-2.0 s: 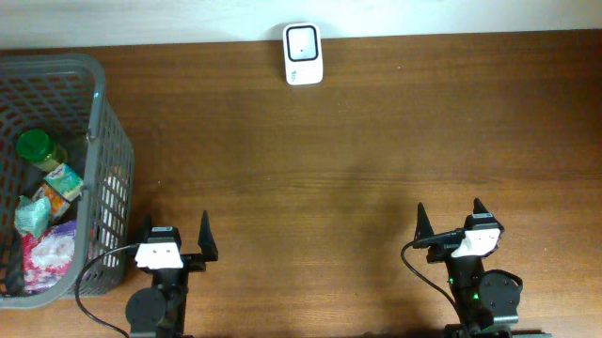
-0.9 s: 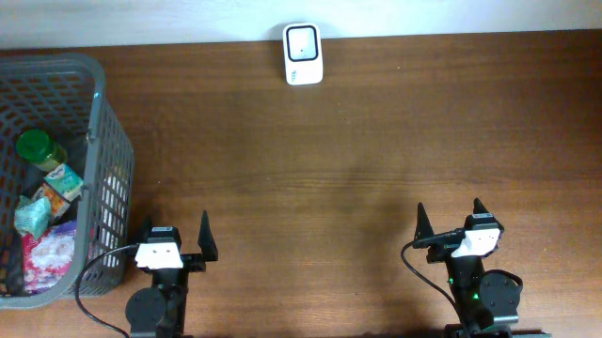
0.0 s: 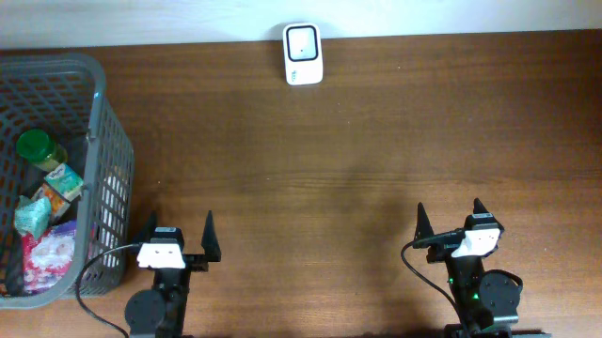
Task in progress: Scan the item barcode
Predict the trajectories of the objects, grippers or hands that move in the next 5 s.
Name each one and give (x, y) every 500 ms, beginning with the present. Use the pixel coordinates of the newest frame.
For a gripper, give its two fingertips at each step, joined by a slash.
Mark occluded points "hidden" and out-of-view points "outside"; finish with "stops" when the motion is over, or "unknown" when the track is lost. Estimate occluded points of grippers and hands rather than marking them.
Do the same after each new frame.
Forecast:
red and purple soft pack: (49, 255) (49, 255) hidden hidden (49, 255) (49, 255) (49, 255) (49, 228) (28, 97) (313, 100) (339, 129)
teal wipes packet: (33, 217) (33, 217) hidden hidden (33, 217) hidden hidden hidden (52, 230) stops
robot's left gripper: (156, 213)/(206, 213) (169, 161)/(229, 193) (178, 134)/(229, 156) (181, 114)/(232, 135) (6, 162)/(65, 123) (3, 221)/(36, 173) (58, 252)/(78, 213) (64, 228)/(64, 227) outside (321, 102)/(322, 102) (336, 130)/(375, 140)

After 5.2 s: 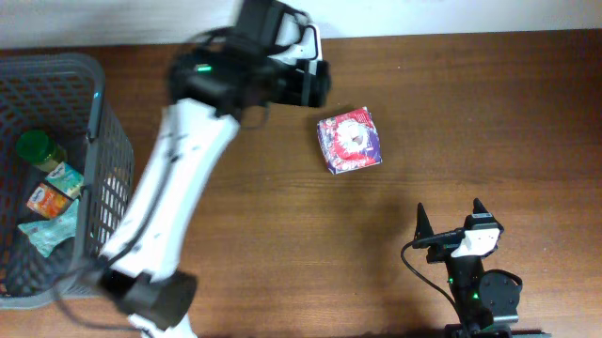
red and purple soft pack: (350, 141) (350, 141) (350, 141) (350, 141) (350, 141) (350, 141) (369, 146) stops
teal wipes packet: (52, 230) (52, 230) (52, 230) (42, 197) (107, 147) (308, 145) (325, 144) stops
white tube with gold cap: (111, 217) (111, 217) (111, 217) (111, 217) (111, 217) (111, 217) (111, 217) (111, 217) (111, 217) (111, 217) (91, 195)
robot's left gripper: (292, 84)/(338, 89) (7, 172)/(48, 124) (52, 241)/(67, 203) (68, 227)/(69, 225) (161, 86)/(164, 84) (309, 148)/(314, 148) (317, 140)/(345, 143) (131, 45)/(196, 29) outside/(39, 145) (77, 206)/(105, 186) (105, 224)/(123, 213)

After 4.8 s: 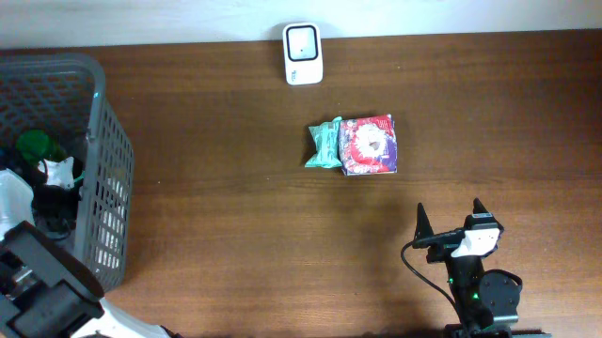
white tube with gold cap: (111, 217) (62, 162) (186, 150) (289, 143) (300, 157) stops
small teal tissue pack: (68, 177) hidden hidden (65, 180) (65, 180) (65, 181) (66, 182) (67, 183) (35, 146) (163, 126) (279, 159)
robot's left gripper: (94, 219)/(121, 203) (77, 172)/(80, 169) (106, 31)/(108, 30) (299, 146)/(303, 147) (278, 140)/(314, 139) (98, 48)/(164, 33) outside/(25, 164) (69, 193)/(86, 180) (76, 188)/(76, 188) (181, 103)/(181, 103) (276, 164)/(276, 164)

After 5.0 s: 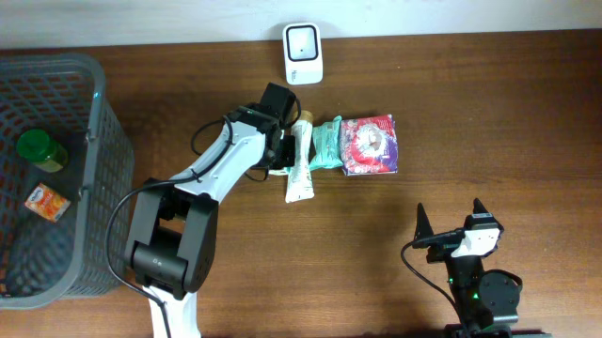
small orange tissue pack: (47, 203) hidden (47, 203) (47, 203) (38, 177) (165, 169) (325, 167) (325, 171) (325, 175) stops
robot's left gripper: (276, 164)/(276, 164) (136, 94)/(197, 82) outside/(32, 142) (40, 202)/(68, 176) (59, 203)/(59, 203) (146, 79)/(146, 79) (333, 163)/(333, 163) (322, 174)/(333, 175) (139, 43)/(204, 30) outside/(21, 109) (12, 154)/(43, 127)

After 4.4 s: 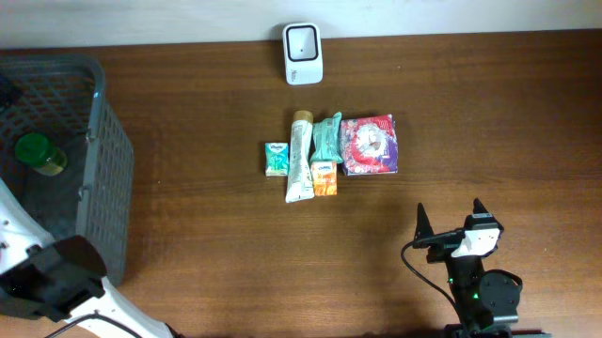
jar with green lid: (40, 154) (41, 154) (42, 154) (43, 152) (45, 158) (22, 112) (150, 69) (251, 134) (252, 134) (263, 129) (271, 124)
robot's left gripper: outside/(10, 95) (5, 154)/(39, 122) (6, 153)/(42, 127) (23, 153)/(54, 125) (41, 175)/(67, 152) (8, 153)/(32, 130) (180, 54)/(212, 45) (237, 124)/(263, 122) (226, 118)/(268, 114) (249, 134)/(277, 131) (238, 116)/(286, 111)

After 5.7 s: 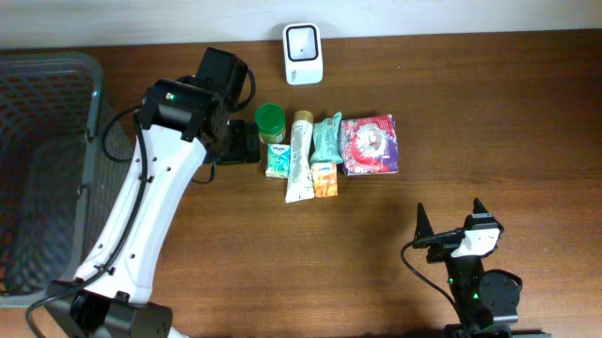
red and purple soft pack: (369, 146) (369, 146) (369, 146) (372, 142) (375, 137) (378, 137) (384, 154) (391, 152) (367, 149) (375, 149) (389, 148)
robot's right gripper: (422, 205)/(471, 200) (404, 250)/(427, 205) (417, 101)/(465, 98) (405, 133)/(430, 145) (381, 154)/(404, 164) (413, 135)/(413, 135) (364, 152)/(384, 149) (417, 120)/(453, 127) (365, 135)/(396, 140) (371, 156)/(391, 165) (419, 148)/(419, 148)

